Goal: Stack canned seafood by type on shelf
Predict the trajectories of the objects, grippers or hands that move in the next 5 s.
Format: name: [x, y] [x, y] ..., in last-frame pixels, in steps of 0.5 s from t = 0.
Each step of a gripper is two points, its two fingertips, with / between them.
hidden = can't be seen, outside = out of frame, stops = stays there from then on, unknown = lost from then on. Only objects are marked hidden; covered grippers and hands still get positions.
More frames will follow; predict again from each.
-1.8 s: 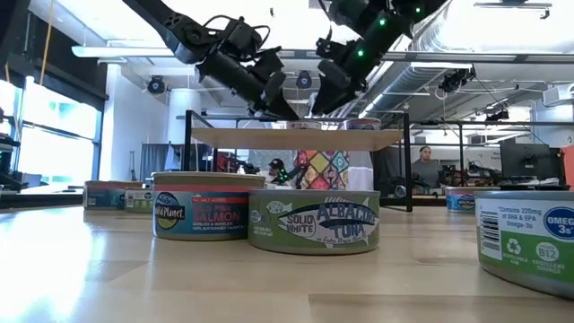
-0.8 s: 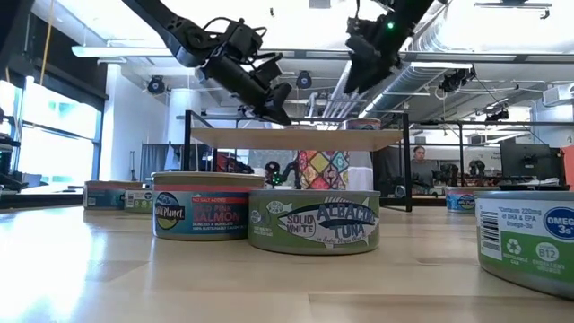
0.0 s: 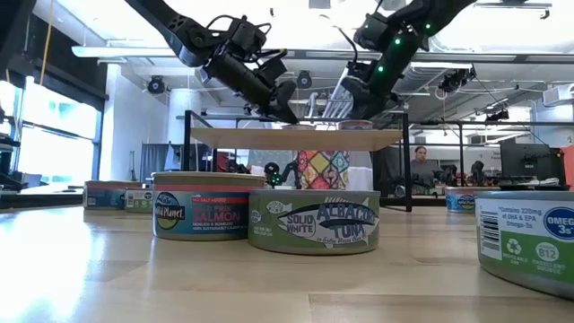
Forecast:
green albacore tuna can: hidden hidden hidden hidden hidden hidden [1, 210] [1, 210] [77, 206] [120, 204] [123, 204]
robot's left gripper: [294, 123]/[294, 123] [291, 125]/[291, 125] [298, 111]/[298, 111] [257, 60]/[257, 60] [174, 68]/[174, 68] [3, 170]/[3, 170] [18, 205]/[18, 205] [58, 145]/[58, 145] [122, 190]/[122, 190] [122, 144]/[121, 144] [146, 176]/[129, 191]
robot's right gripper: [352, 128]/[358, 129] [351, 126]/[356, 126] [332, 107]/[336, 107] [284, 83]/[287, 85] [264, 86]/[266, 91] [263, 75]/[267, 78] [266, 84]/[268, 88] [267, 86]/[269, 89] [268, 88]/[270, 91] [272, 96]/[274, 99] [273, 97]/[275, 101]

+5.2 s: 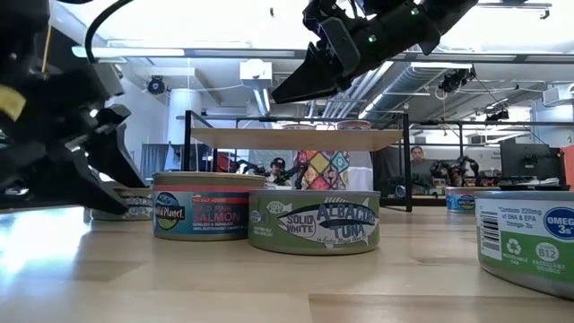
green albacore tuna can: [124, 204] [140, 203] [156, 203] [177, 167] [224, 93] [241, 116] [241, 128] stops
robot's left gripper: [142, 192]/[125, 213] [144, 206]/[140, 213] [151, 197]/[151, 197] [167, 157]/[167, 157] [220, 54]/[220, 54] [239, 113]/[239, 114] [240, 121]/[240, 121] [238, 112]/[237, 118] [240, 92]/[242, 95] [245, 102]/[246, 106] [240, 106]/[241, 108]
robot's right gripper: [273, 97]/[275, 101] [273, 97]/[275, 101] [276, 103]/[278, 107] [278, 105]/[280, 108] [289, 110]/[288, 115] [290, 112]/[289, 117] [288, 115]/[289, 120] [288, 114]/[289, 120] [306, 89]/[311, 92] [333, 105]/[335, 105] [354, 126]/[356, 126]

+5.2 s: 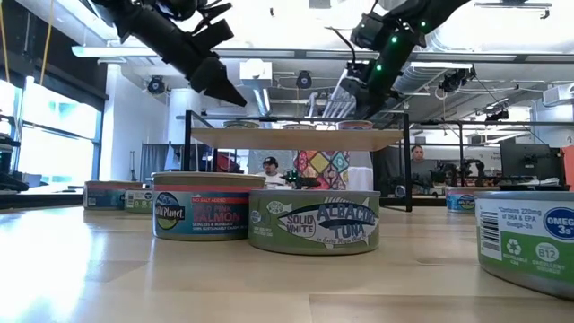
robot's left gripper: [243, 101]/[244, 104] [230, 60]/[233, 61] [226, 66]/[229, 67] [225, 67]/[228, 68] [219, 59]/[216, 62] [197, 78]/[187, 75] [211, 96]/[199, 93] [226, 130]/[214, 135] [214, 139]/[204, 146] [219, 130]/[210, 137] [220, 129]/[210, 135]
robot's right gripper: [356, 125]/[357, 125] [306, 107]/[308, 108] [303, 125]/[304, 126] [296, 94]/[297, 95] [271, 57]/[272, 58] [300, 101]/[301, 102] [377, 117]/[373, 122] [342, 108]/[340, 116] [386, 128]/[382, 132] [521, 174]/[520, 161] [531, 204]/[531, 196]

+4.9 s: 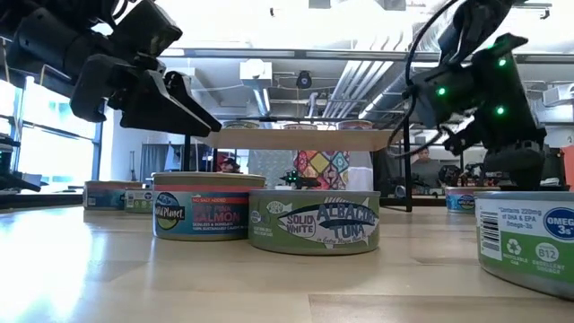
Bumble Bee light tuna can: hidden hidden [436, 205] [406, 205] hidden hidden hidden hidden [318, 187] hidden hidden
robot's left gripper: [220, 129]/[209, 134] [221, 130]/[211, 135] [221, 130]/[211, 135] [225, 120]/[216, 124] [229, 118]/[221, 121] [254, 121]/[246, 124] [304, 176]/[290, 194] [299, 213]/[298, 215] [300, 205]/[300, 205] [300, 153]/[300, 153] [303, 176]/[287, 193]
robot's right gripper: [537, 197]/[537, 187] [429, 183]/[431, 185] [441, 176]/[442, 173] [377, 186]/[382, 188] [294, 181]/[300, 187] [337, 152]/[338, 158] [351, 158]/[352, 161] [346, 156]/[348, 158] [359, 162]/[360, 164] [383, 170]/[384, 169] [382, 168]/[382, 167]

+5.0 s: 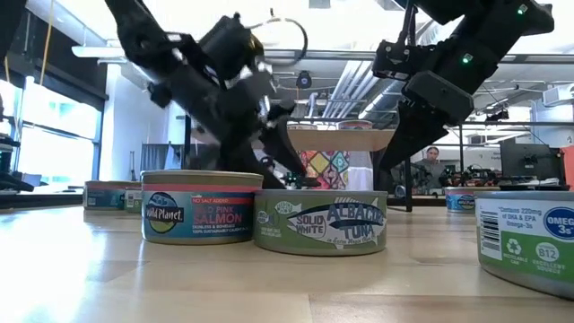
robot's left gripper: [303, 176]/[287, 193] [307, 217]/[298, 227] [312, 215]/[312, 215] [310, 200]/[310, 200] [312, 194]/[312, 194] [312, 187]/[312, 187] [311, 183]/[311, 183] [285, 198]/[285, 198] [291, 193]/[291, 193] [262, 184]/[262, 184] [284, 214]/[284, 214]
robot's right gripper: [382, 168]/[382, 167] [373, 162]/[374, 160] [374, 162]/[375, 160] [383, 145]/[383, 145] [386, 173]/[387, 167] [347, 213]/[348, 199] [325, 191]/[328, 188] [309, 206]/[313, 200] [311, 167]/[314, 171] [325, 208]/[327, 204] [301, 217]/[309, 212]

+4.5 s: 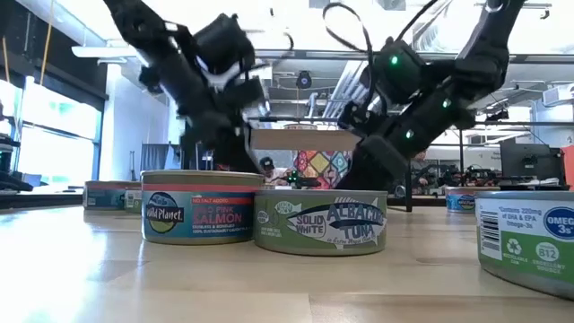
white-labelled tuna can: [300, 131] [300, 131] [300, 131] [300, 131] [300, 131] [302, 131] [304, 131] [306, 131] [310, 131] [313, 131] [308, 131]
Bumble Bee light tuna can: hidden hidden [304, 186] [303, 133] [303, 117] [305, 121] [306, 121] [306, 120] [308, 118] [311, 117] [306, 116]
robot's left gripper: [262, 184]/[262, 184] [284, 214]/[284, 214] [267, 195]/[267, 195] [264, 94]/[264, 94] [290, 88]/[290, 88] [297, 117]/[297, 117] [292, 122]/[292, 122] [302, 109]/[302, 109] [301, 122]/[301, 122] [298, 123]/[298, 123] [305, 109]/[305, 109]
robot's right gripper: [325, 208]/[327, 204] [301, 217]/[309, 212] [295, 195]/[309, 198] [291, 103]/[305, 106] [293, 124]/[306, 127] [295, 127]/[309, 130] [305, 120]/[318, 124] [299, 122]/[312, 128] [299, 123]/[312, 129] [307, 124]/[319, 132] [298, 121]/[310, 131]

